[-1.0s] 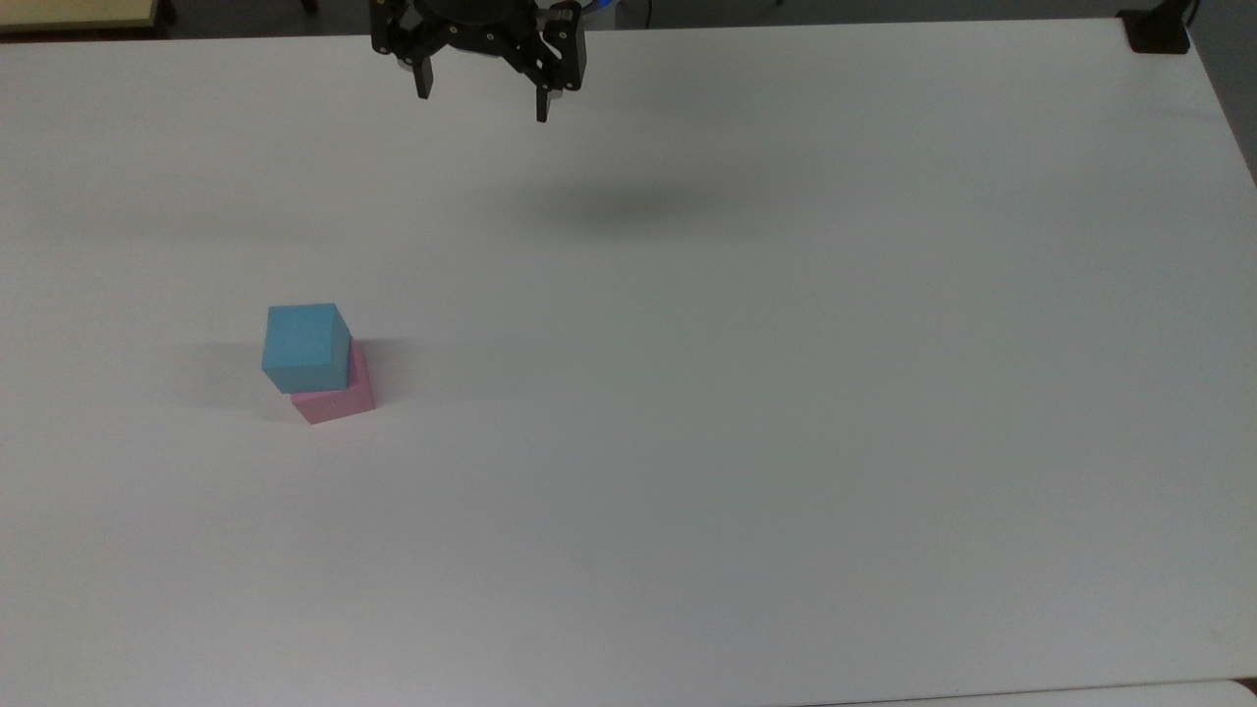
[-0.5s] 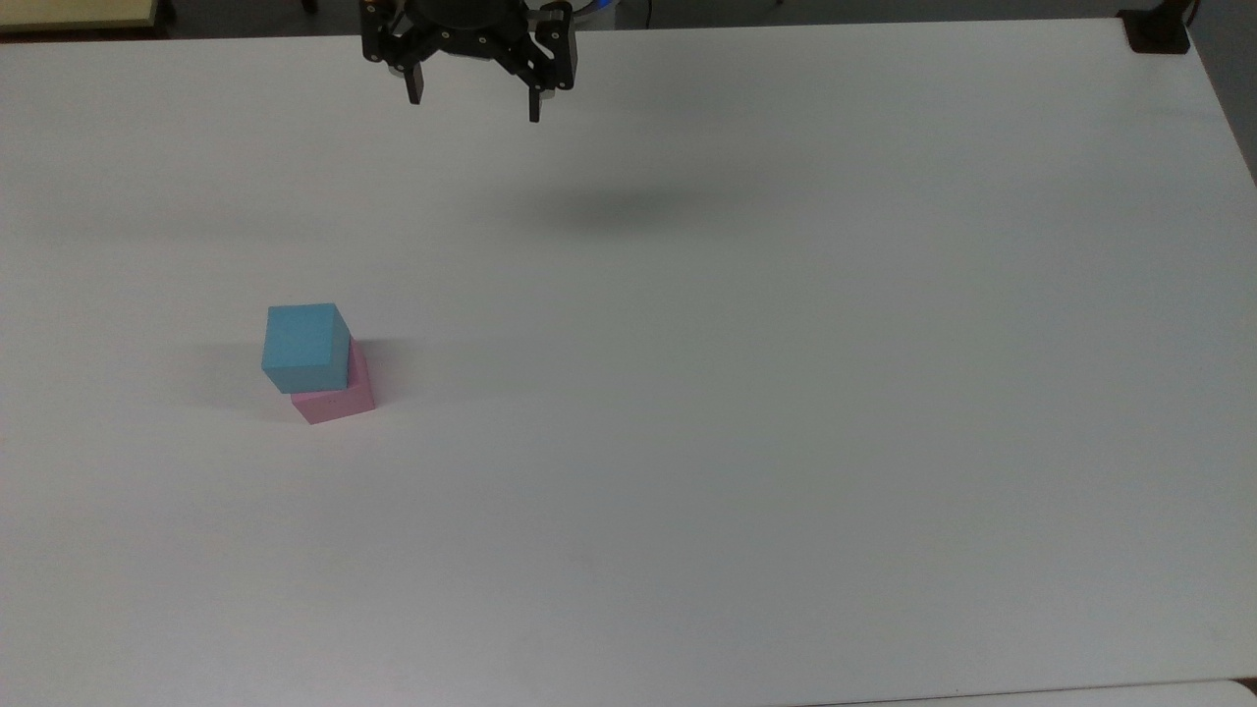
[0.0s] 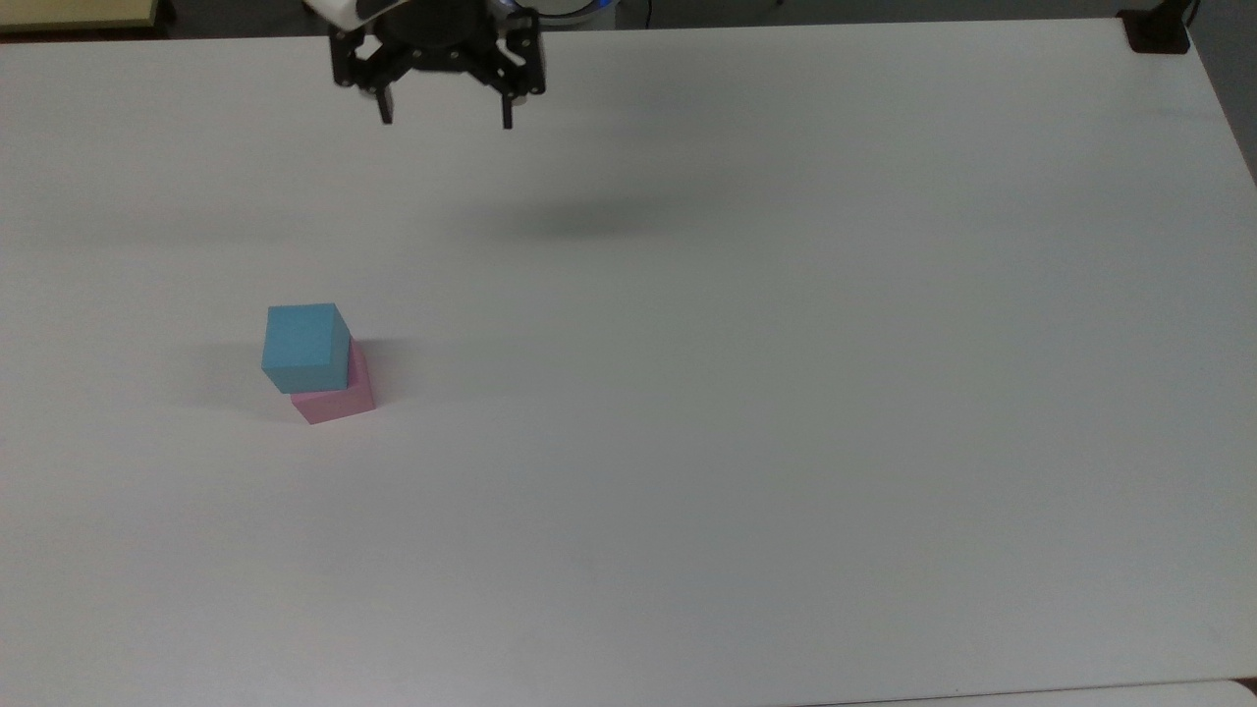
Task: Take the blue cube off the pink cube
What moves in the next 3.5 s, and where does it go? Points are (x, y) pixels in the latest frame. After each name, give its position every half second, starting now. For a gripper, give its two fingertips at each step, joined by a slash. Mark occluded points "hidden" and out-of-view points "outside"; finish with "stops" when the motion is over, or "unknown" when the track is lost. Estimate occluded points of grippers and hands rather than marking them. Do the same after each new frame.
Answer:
blue cube: (306, 348) (306, 348) (306, 348) (306, 348) (303, 351) (372, 332) (484, 364) (517, 372)
gripper: (392, 116)/(502, 120) (277, 239)/(381, 244) (261, 309)/(361, 315) (258, 327)/(356, 333) (267, 350)/(332, 354) (311, 317)/(371, 319) (474, 369)/(525, 369) (460, 307)/(556, 312)

